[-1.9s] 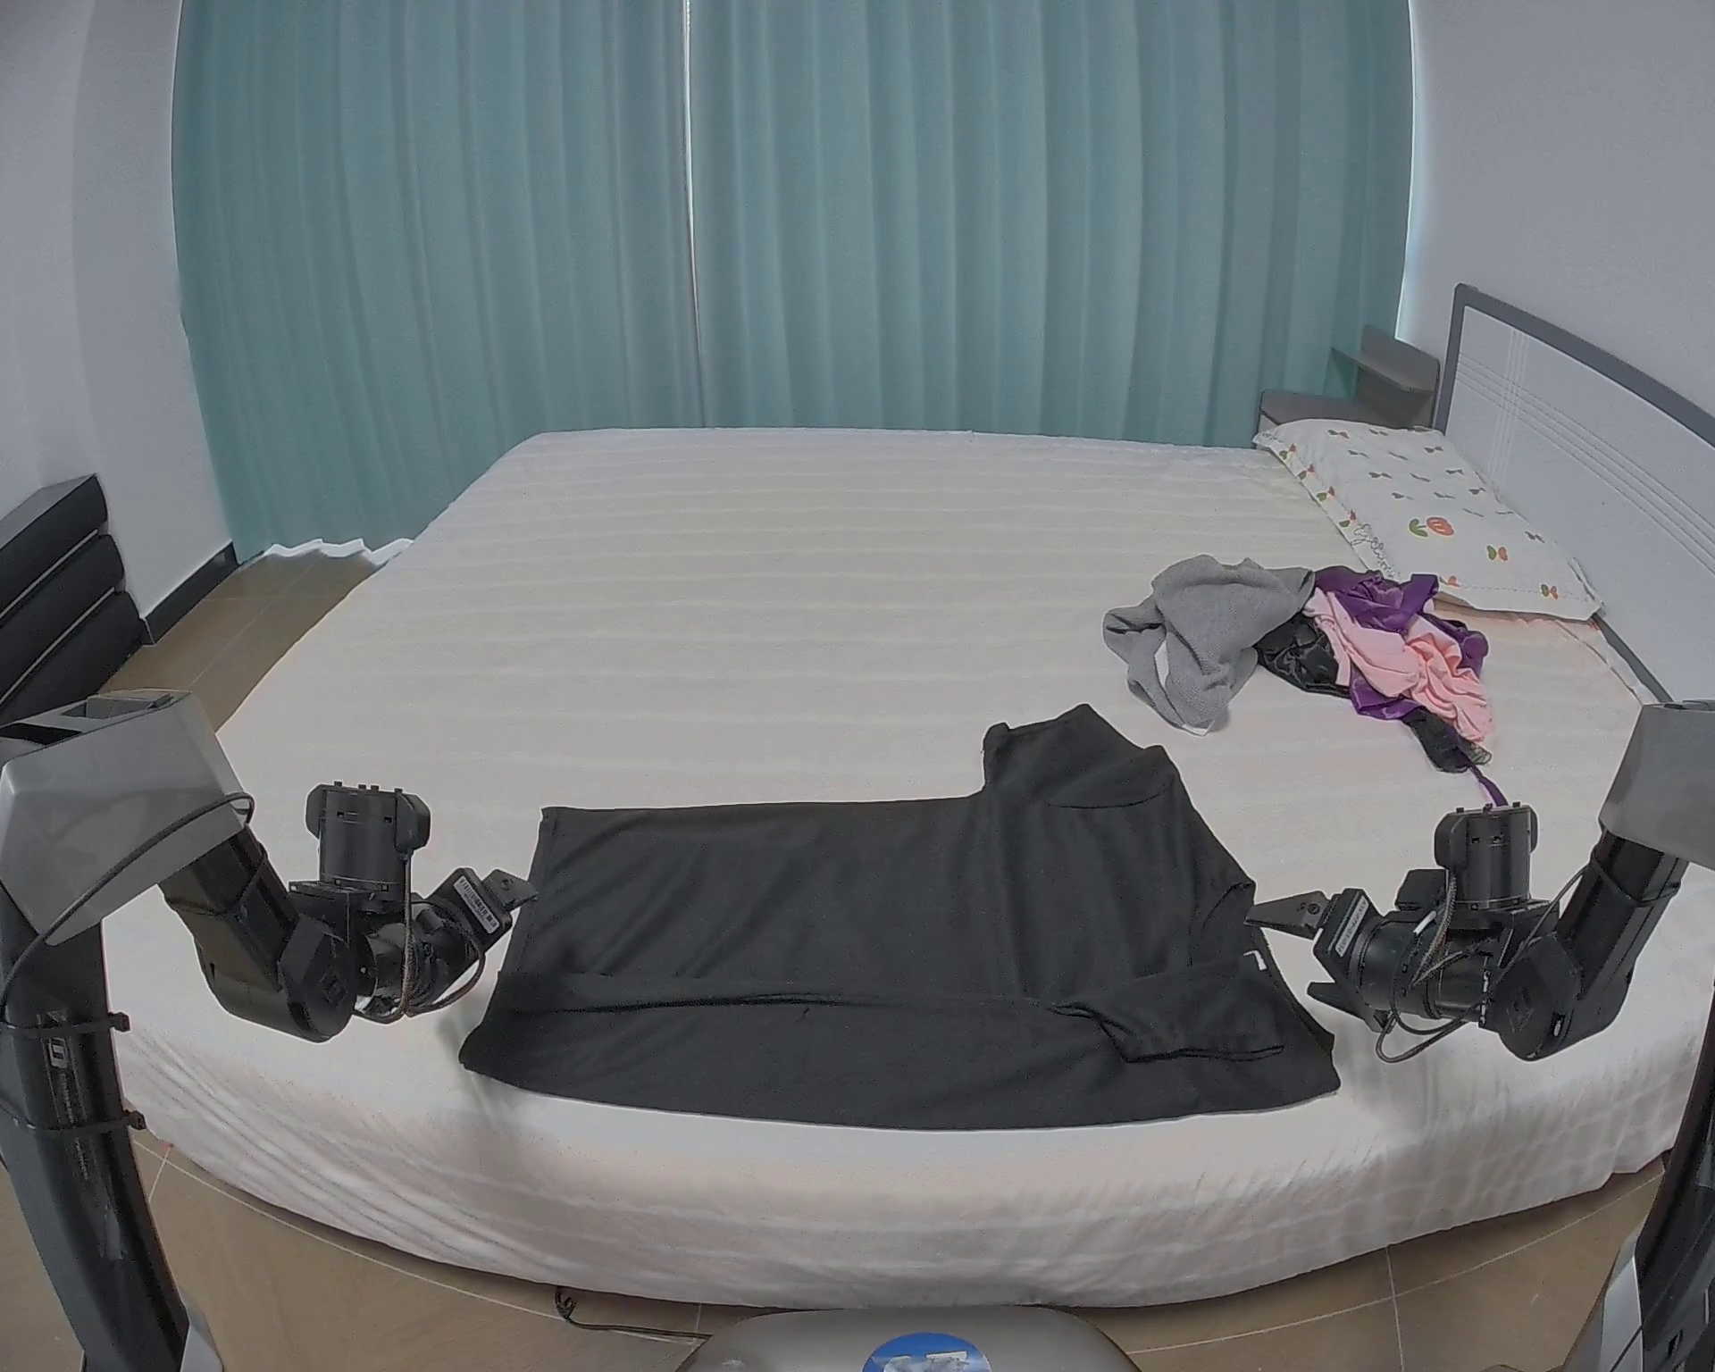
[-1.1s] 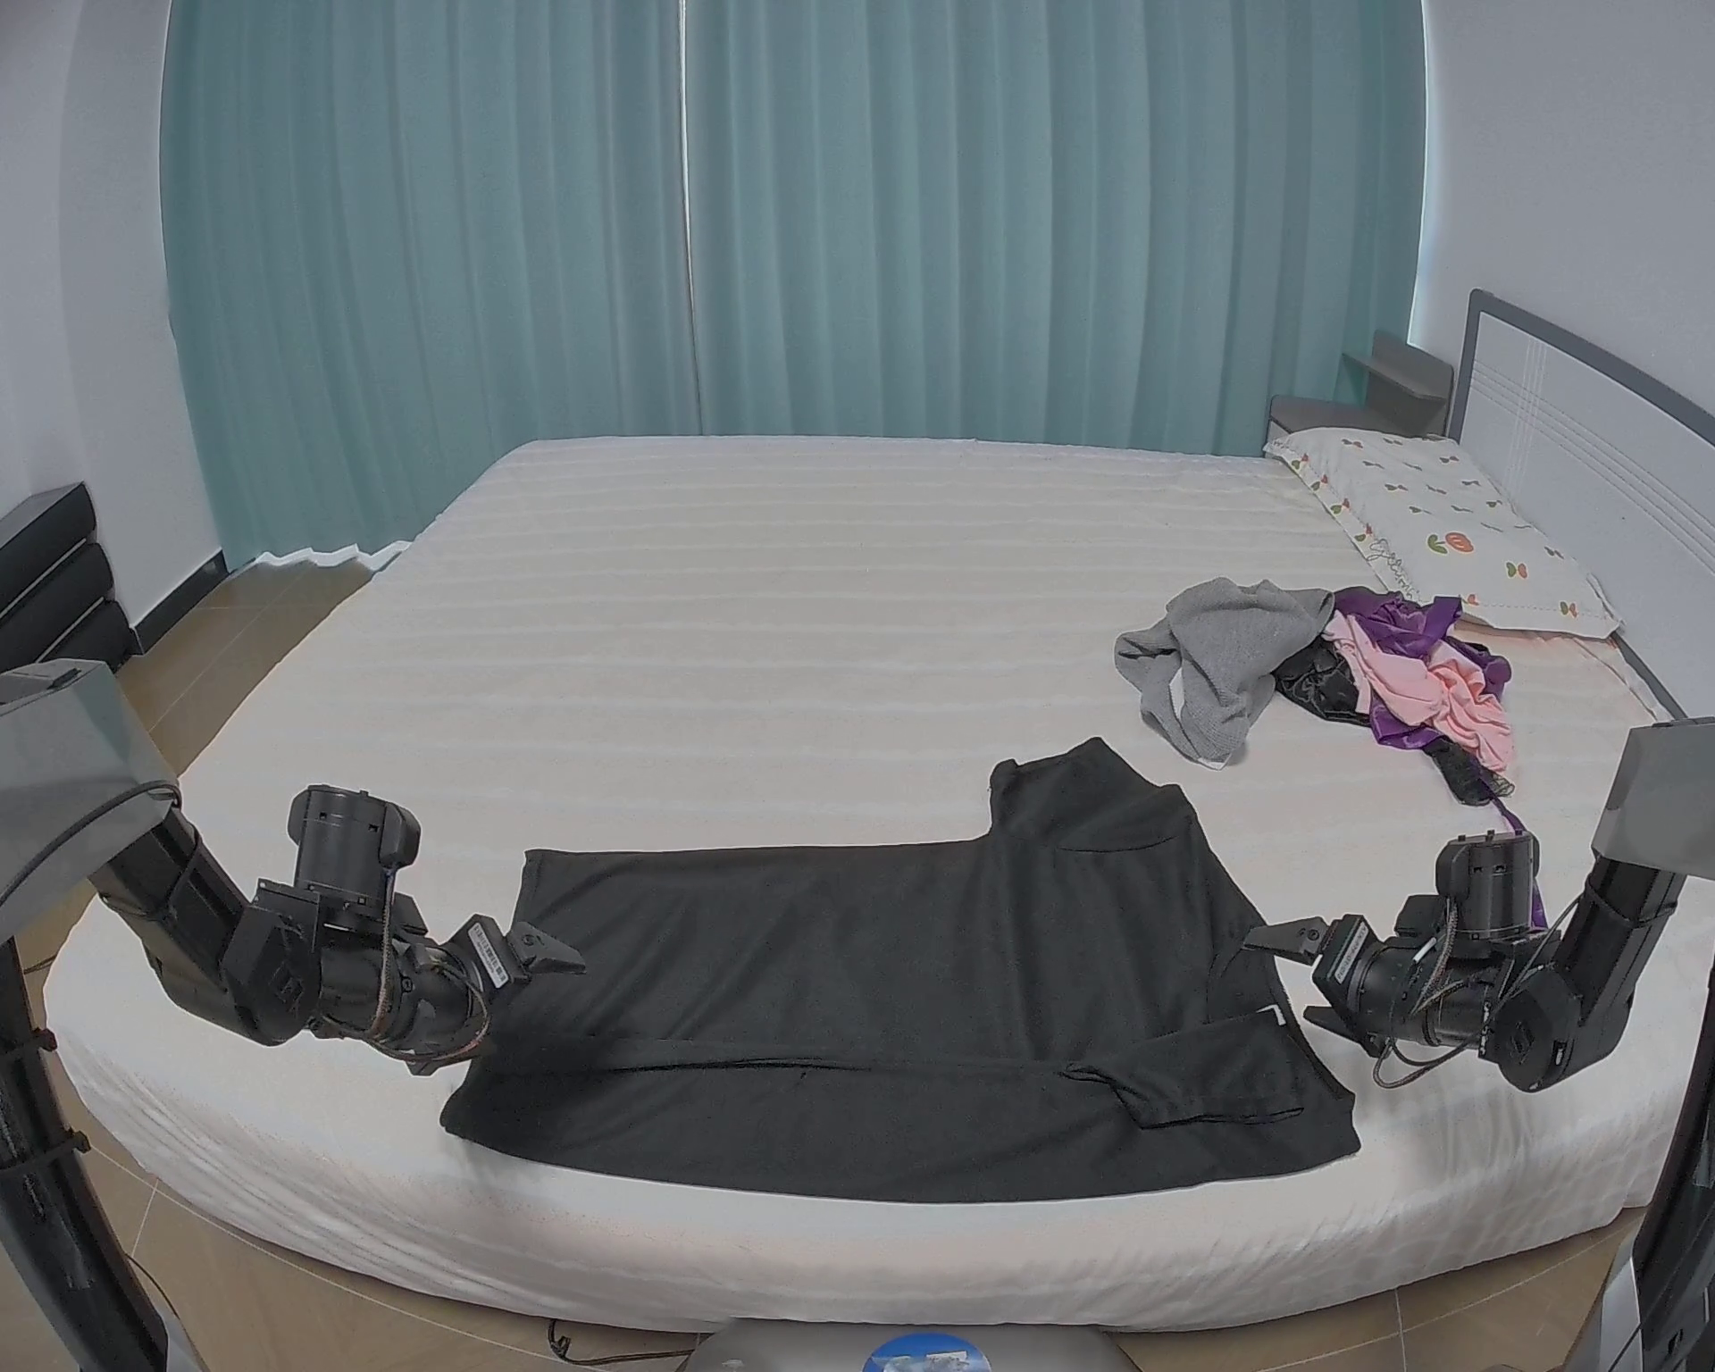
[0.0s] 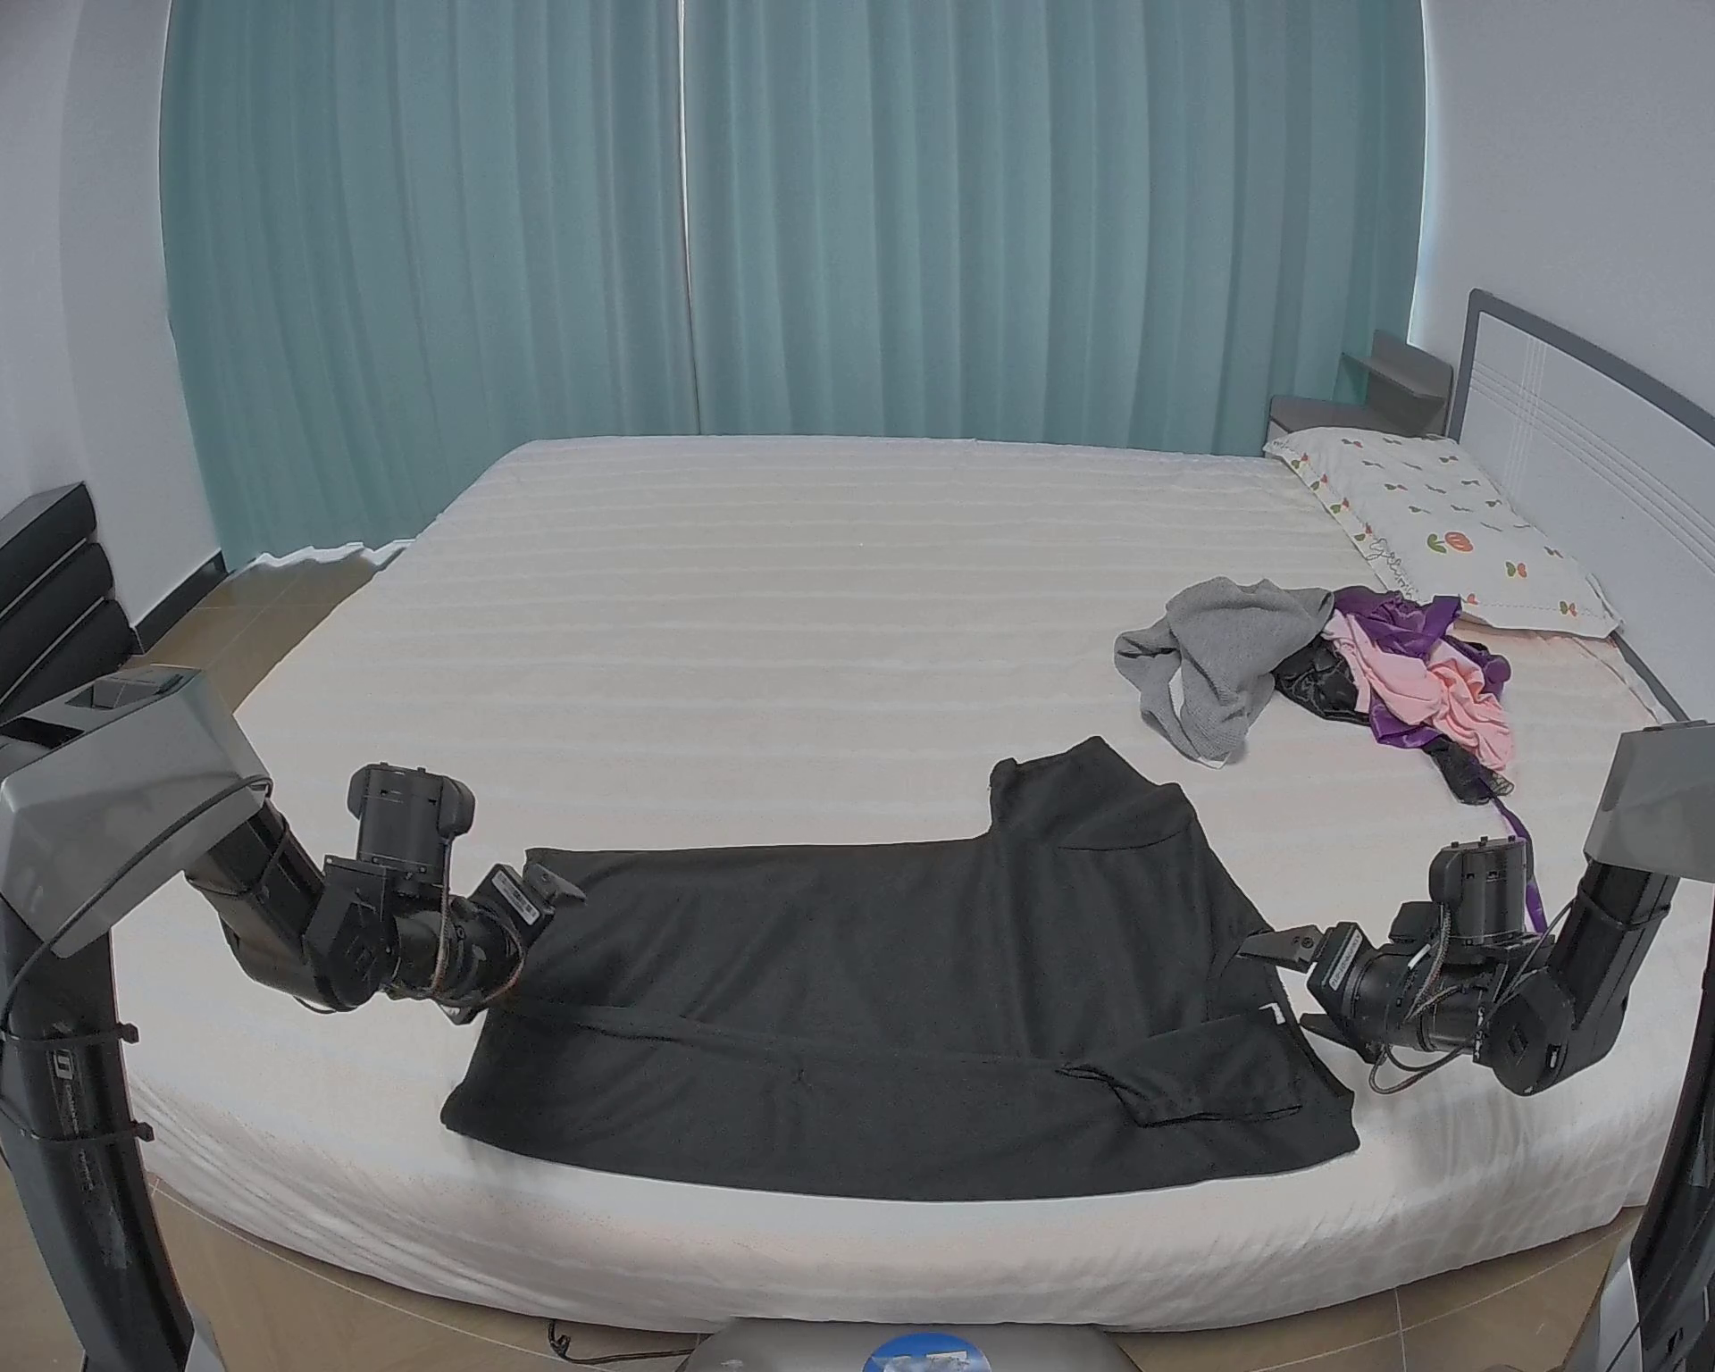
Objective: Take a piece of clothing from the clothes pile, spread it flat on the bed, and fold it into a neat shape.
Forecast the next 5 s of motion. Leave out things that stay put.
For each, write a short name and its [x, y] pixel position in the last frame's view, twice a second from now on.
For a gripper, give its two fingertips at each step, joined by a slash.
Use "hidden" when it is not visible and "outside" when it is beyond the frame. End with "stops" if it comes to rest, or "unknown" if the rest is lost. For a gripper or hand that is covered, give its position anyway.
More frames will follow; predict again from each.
robot's left gripper: [508, 991]/[580, 904] [483, 962]/[542, 870] [487, 1014]/[563, 943] [527, 994]/[538, 985] [500, 987]/[504, 983] [484, 987]/[549, 926] [501, 997]/[578, 972] [511, 992]/[587, 970] [515, 1000]/[591, 978] [531, 992]/[536, 991] [517, 1001]/[522, 999]
robot's right gripper: [1246, 954]/[1304, 1022] [1246, 957]/[1304, 1025] [1246, 957]/[1304, 1026] [1244, 961]/[1304, 1029] [1242, 963]/[1307, 1021] [1234, 976]/[1297, 1024] [1233, 983]/[1292, 1027] stops

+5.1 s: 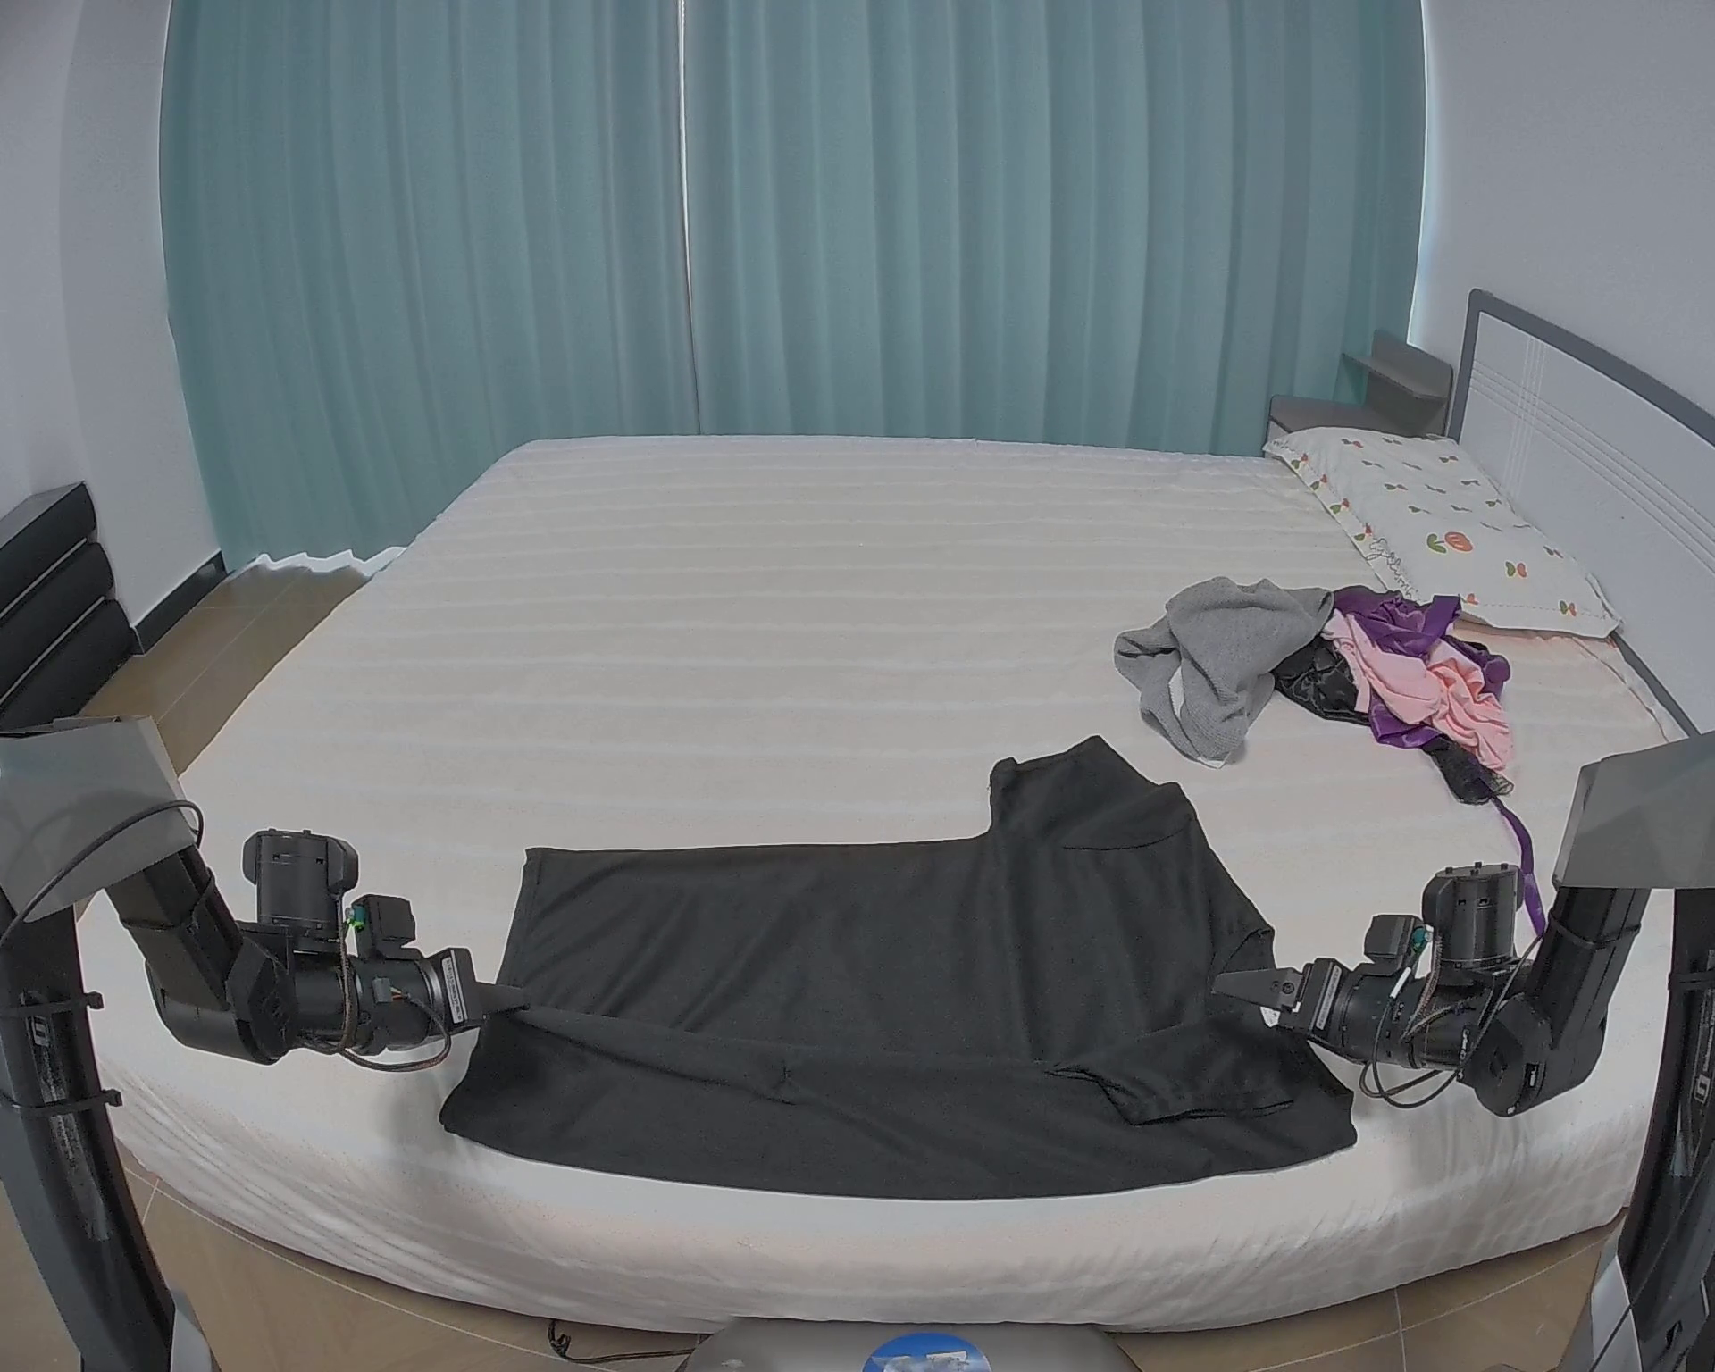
robot's left gripper: [516, 1002]/[522, 1000] [515, 1002]/[521, 1000] [509, 991]/[515, 988] [487, 1007]/[492, 1004] [462, 1052]/[467, 1049] [456, 1073]/[461, 1070] [451, 1078]/[456, 1075] [475, 1053]/[481, 1050] [498, 1047]/[504, 1045] [485, 1065]/[538, 1045] [459, 1063]/[540, 1017]
robot's right gripper: [1220, 987]/[1283, 1022] [1205, 998]/[1264, 1027] [1249, 1023]/[1253, 1024] [1306, 1022]/[1309, 1023] [1362, 1029]/[1365, 1031] [1370, 1071]/[1373, 1073] [1372, 1072]/[1375, 1074] [1337, 1034]/[1340, 1035] [1302, 1031]/[1305, 1033] [1282, 1030]/[1305, 1039] [1270, 995]/[1321, 1041]

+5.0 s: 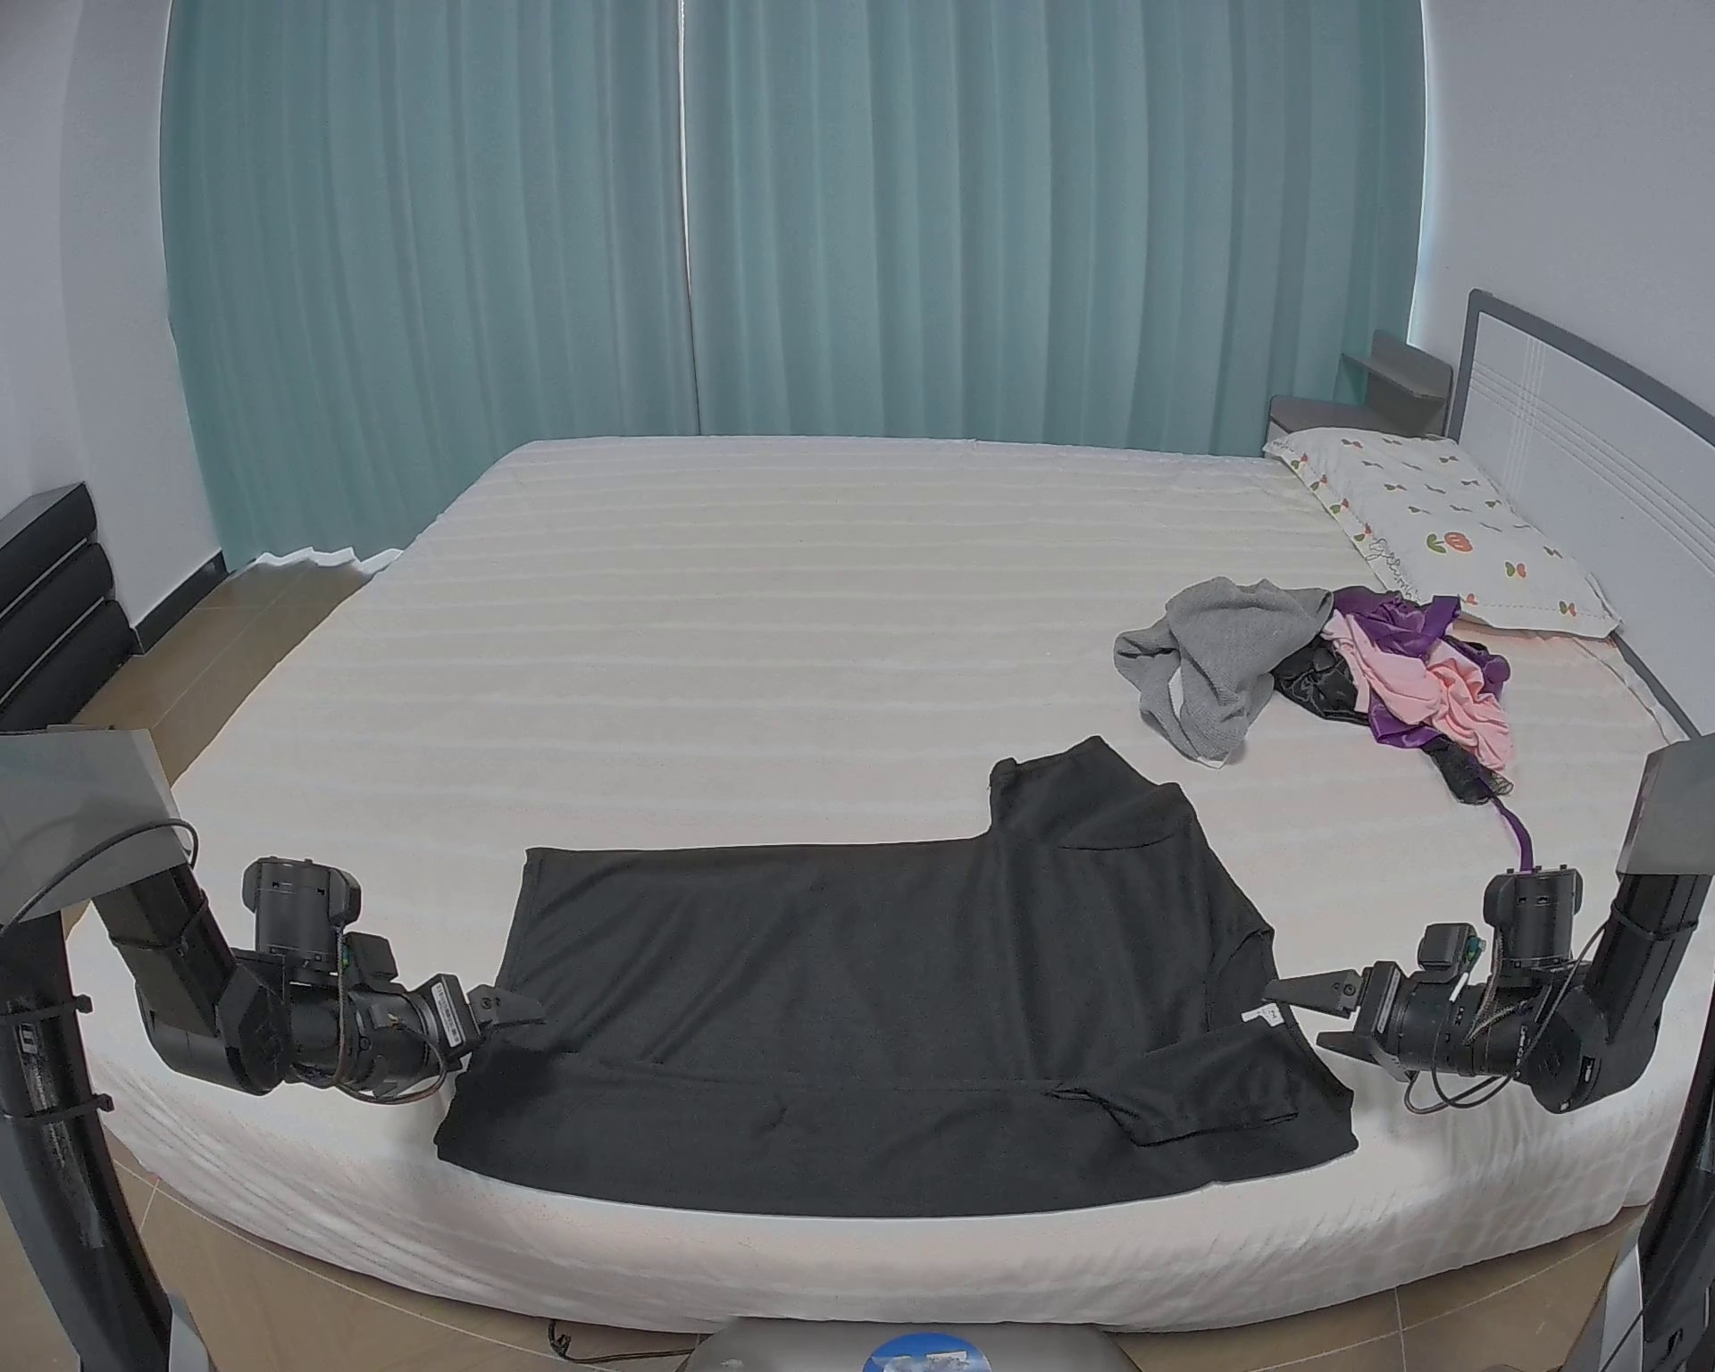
black T-shirt: [930, 1013] [930, 1013] [931, 1016] [932, 1033] [932, 1050] stops
robot's left gripper: [459, 1063]/[540, 1017] [435, 1051]/[510, 994] [435, 1051]/[510, 994] [446, 1033]/[521, 971] [463, 957]/[536, 889] [501, 866]/[570, 800] [509, 887]/[582, 832] [517, 903]/[578, 858] [532, 872]/[536, 868] stops
robot's right gripper: [1270, 995]/[1321, 1041] [1280, 957]/[1318, 1023] [1276, 971]/[1315, 1036] [1275, 964]/[1314, 1028] [1270, 970]/[1309, 1033] [1263, 984]/[1303, 1046] [1258, 995]/[1299, 1057] [1258, 997]/[1299, 1059] [1262, 980]/[1304, 1042] [1241, 893]/[1294, 956] [1177, 803]/[1243, 859]

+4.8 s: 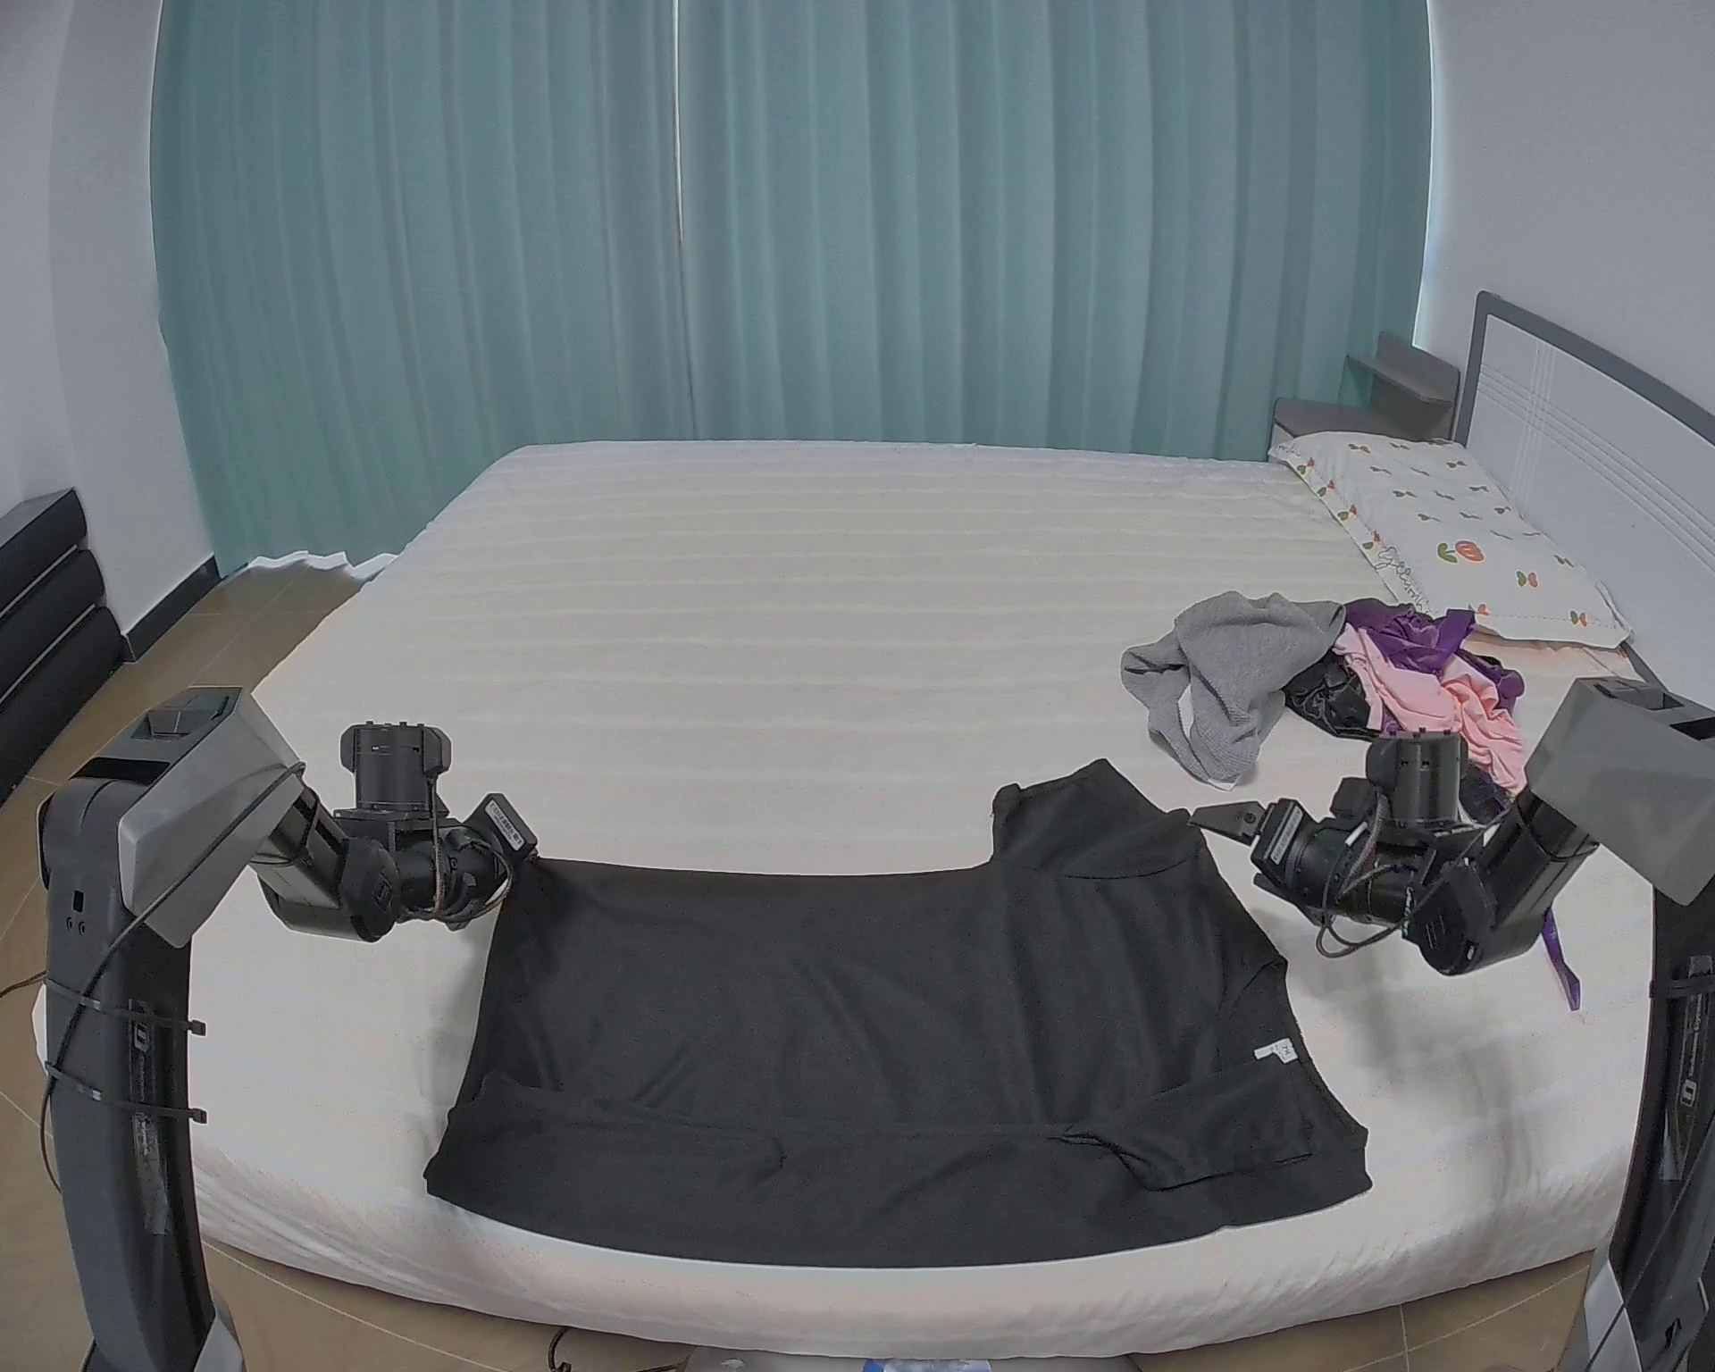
black T-shirt: [927, 1048] [927, 1048] [927, 1048] [921, 1040] [916, 1032] [911, 1034] [907, 1050] [906, 1075] [907, 1092] [910, 1104] [911, 1109]
robot's left gripper: [528, 859]/[533, 854] [530, 865]/[535, 860] [531, 865]/[535, 861] [528, 854]/[532, 849] [514, 832]/[518, 827] [514, 831]/[518, 827] [506, 847]/[511, 843] [489, 883]/[493, 878] [486, 959]/[491, 955] [484, 1016]/[490, 1012] [480, 1043]/[497, 1030]
robot's right gripper: [1198, 825]/[1259, 885] [1154, 786]/[1223, 837] [1160, 798]/[1205, 830] [1199, 812]/[1203, 815] [1219, 777]/[1222, 780] [1227, 800]/[1231, 804] [1249, 842]/[1253, 846] [1273, 900]/[1277, 903] [1284, 975]/[1288, 977] [1286, 1031]/[1290, 1033] [1272, 1053]/[1297, 1065]

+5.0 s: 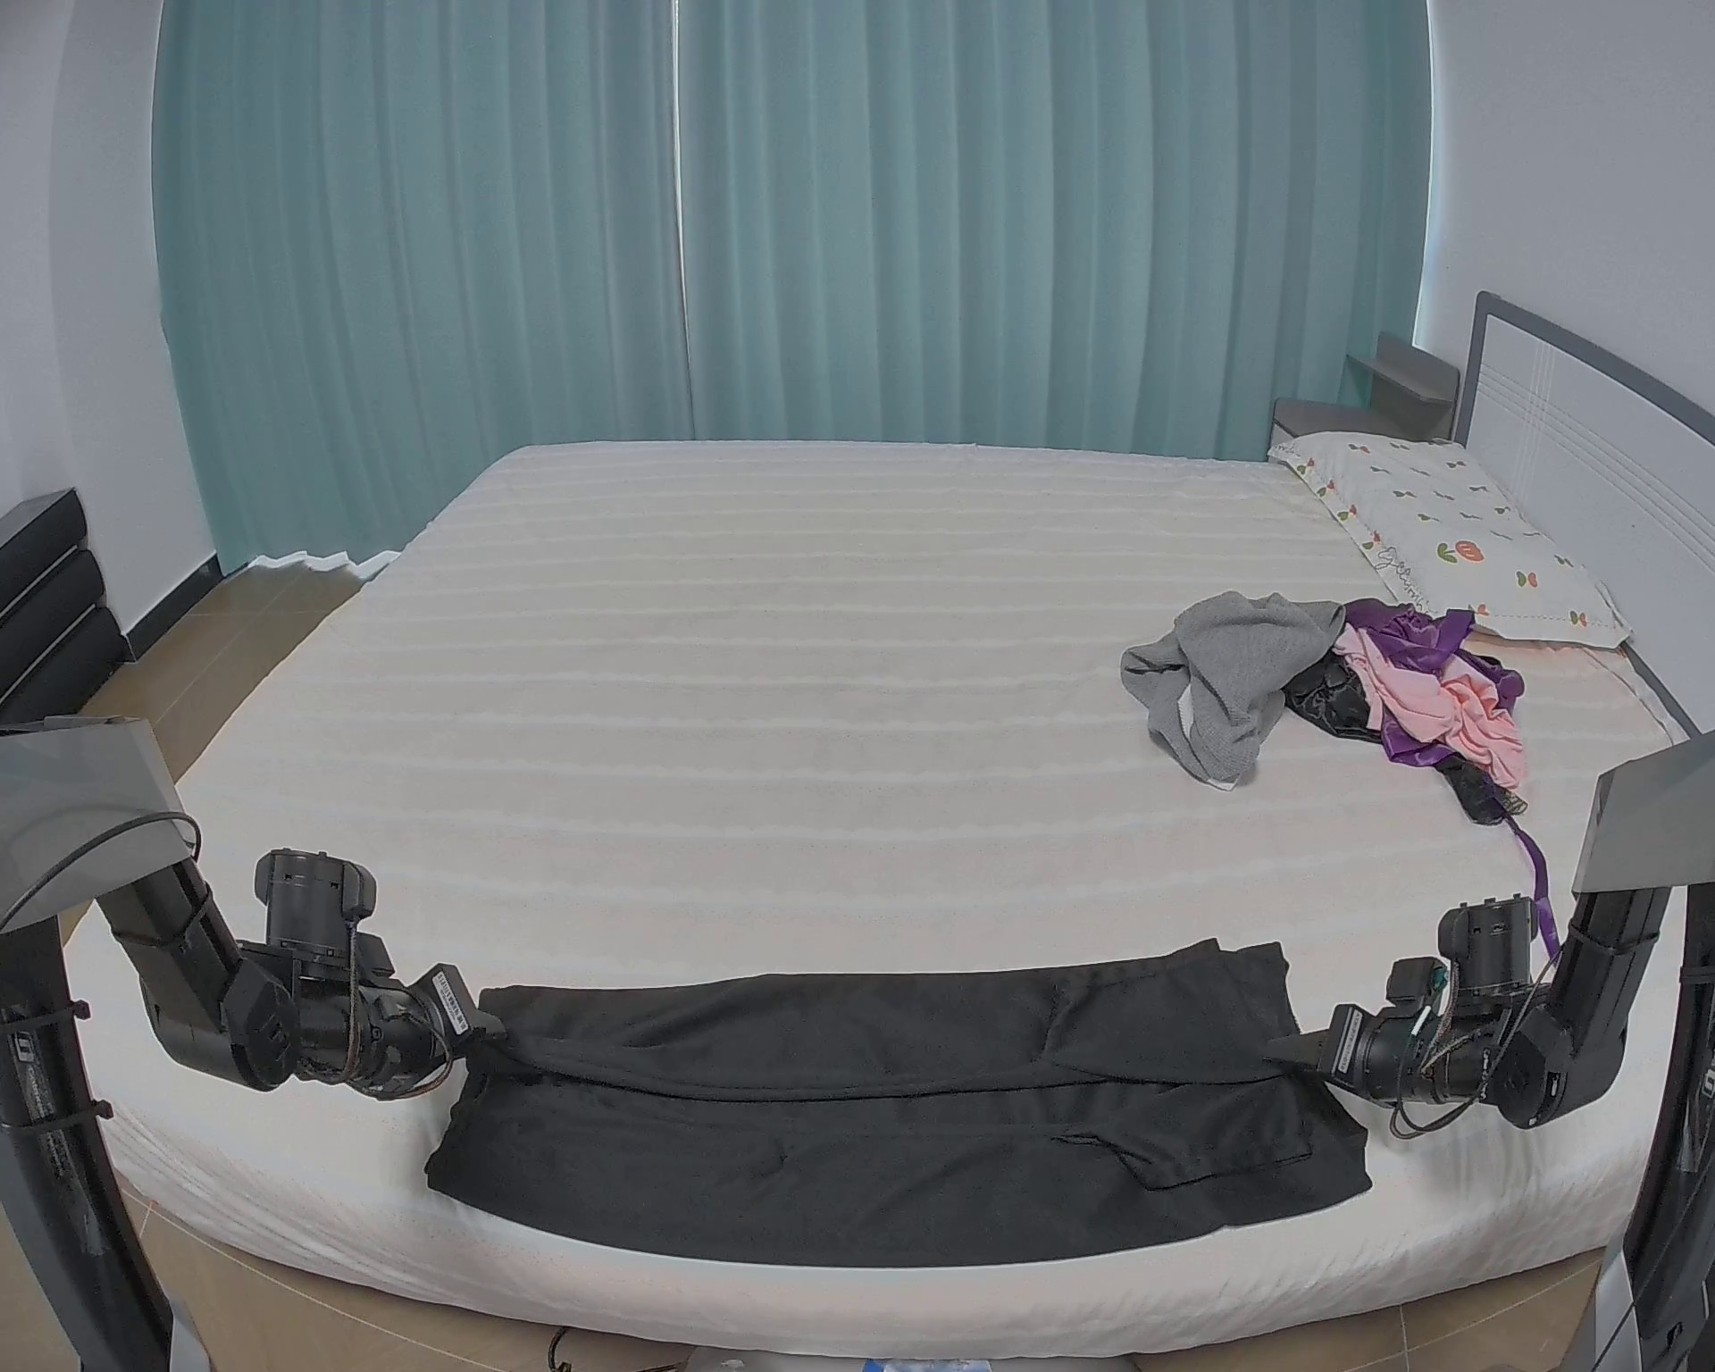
robot's left gripper: [480, 1043]/[497, 1030] [443, 1038]/[523, 976] [469, 982]/[548, 922] [519, 976]/[533, 967] [480, 949]/[483, 945] [470, 939]/[474, 935] [473, 944]/[477, 941] [477, 951]/[481, 947] [450, 986]/[518, 916] [478, 1000]/[558, 945] [501, 964]/[506, 960]
robot's right gripper: [1272, 1053]/[1297, 1065] [1266, 969]/[1326, 1020] [1259, 933]/[1311, 998] [1259, 936]/[1311, 1000] [1256, 936]/[1310, 999] [1250, 923]/[1304, 987] [1263, 951]/[1267, 956] [1288, 940]/[1291, 943] [1281, 932]/[1300, 954] [1260, 911]/[1315, 974] [1258, 911]/[1313, 974]

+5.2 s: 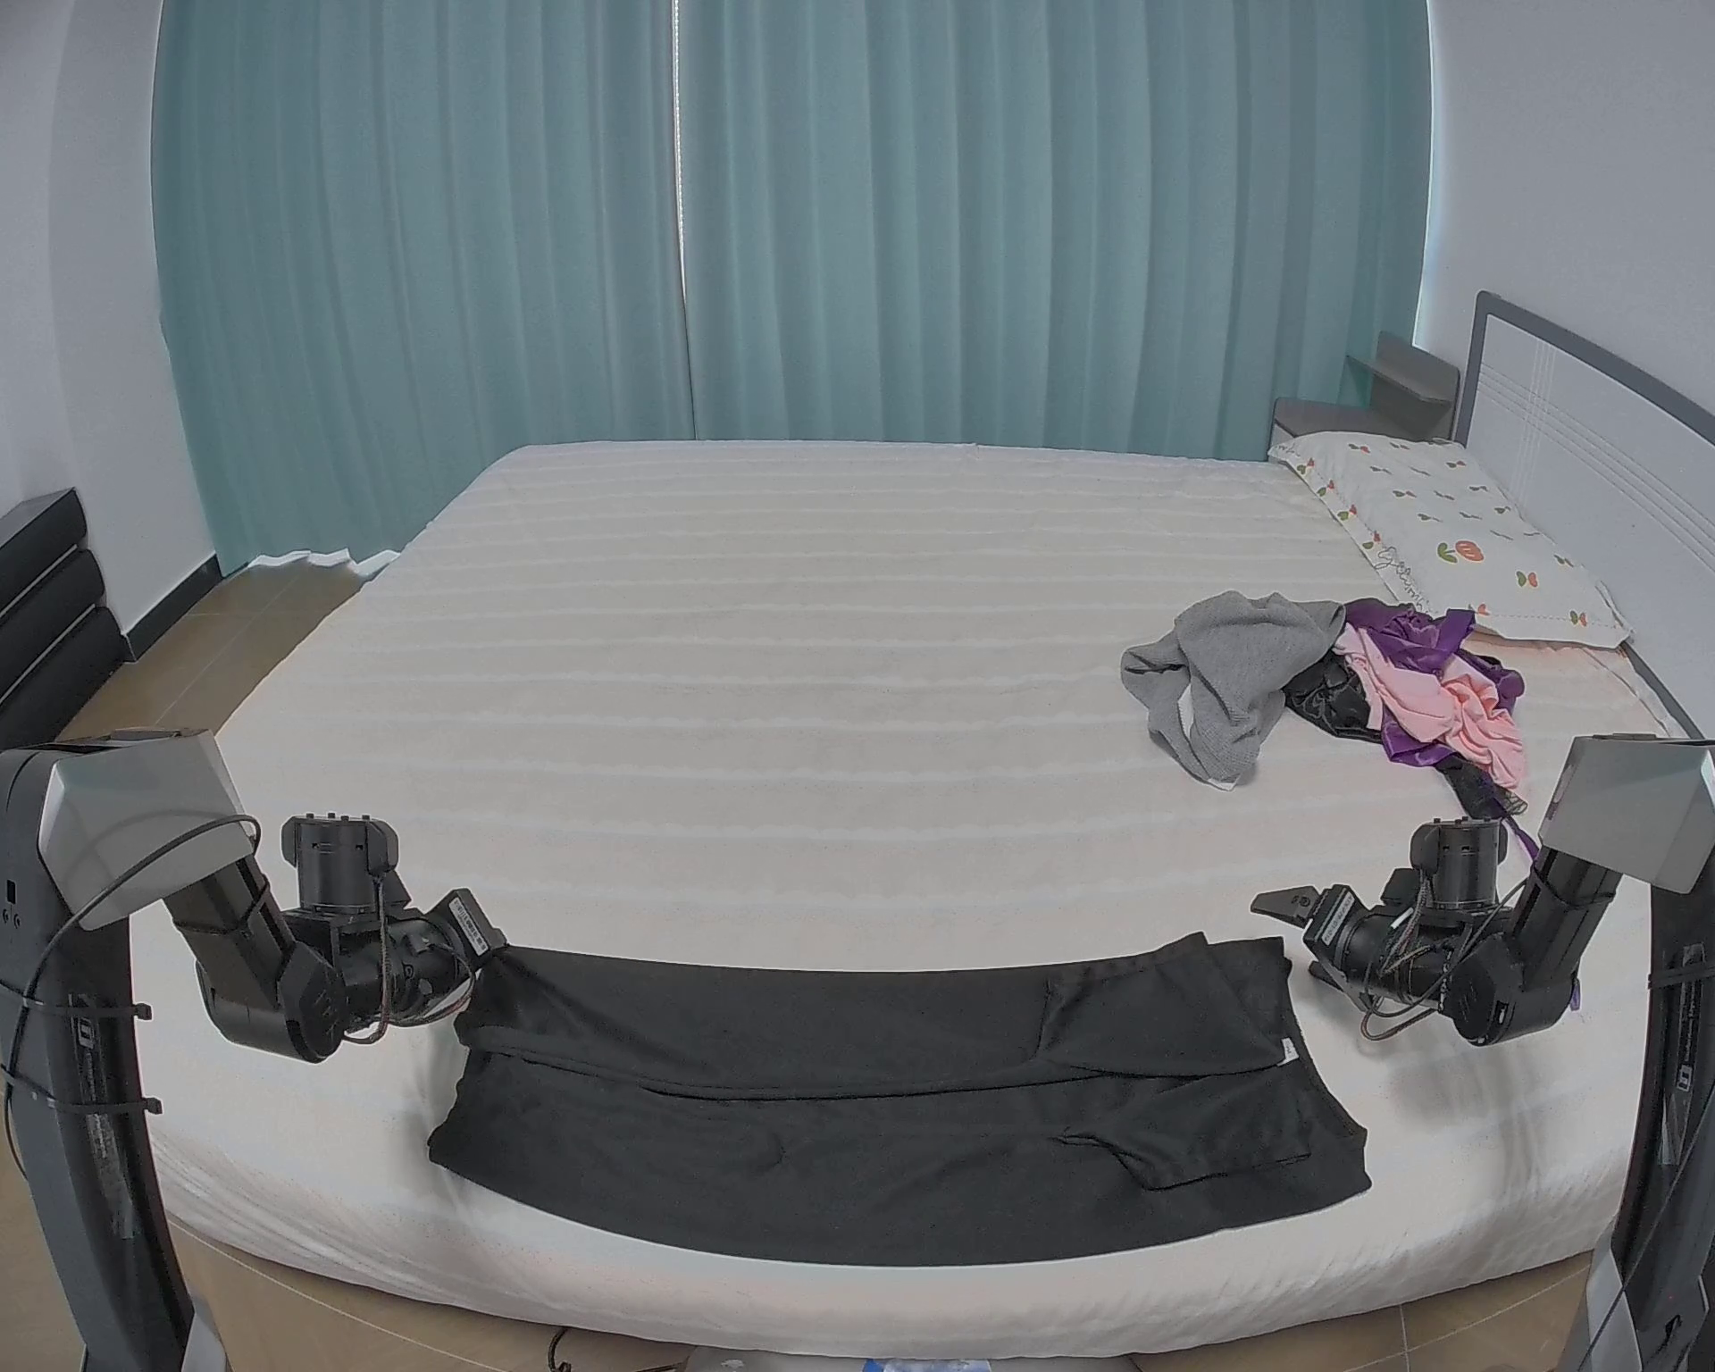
black T-shirt: [903, 1099] [905, 1100] [906, 1101] [906, 1101] [904, 1099] [903, 1099] [903, 1099] [898, 1078] [895, 1058] [897, 1076] [903, 1094]
robot's left gripper: [494, 945]/[499, 941] [481, 968]/[523, 932] [442, 1019]/[516, 952] [466, 1028]/[505, 996] [469, 978]/[474, 974] [466, 958]/[470, 955] [466, 953]/[470, 949] [466, 894]/[470, 890] [442, 812]/[446, 807] [436, 917]/[439, 912] [435, 998]/[440, 994]
robot's right gripper: [1258, 910]/[1312, 972] [1259, 909]/[1313, 972] [1267, 921]/[1321, 991] [1275, 948]/[1332, 1021] [1243, 980]/[1310, 1048] [1220, 993]/[1291, 1058] [1254, 1022]/[1258, 1025] [1263, 944]/[1266, 948] [1270, 850]/[1273, 854] [1282, 939]/[1285, 943] [1279, 1027]/[1283, 1030]

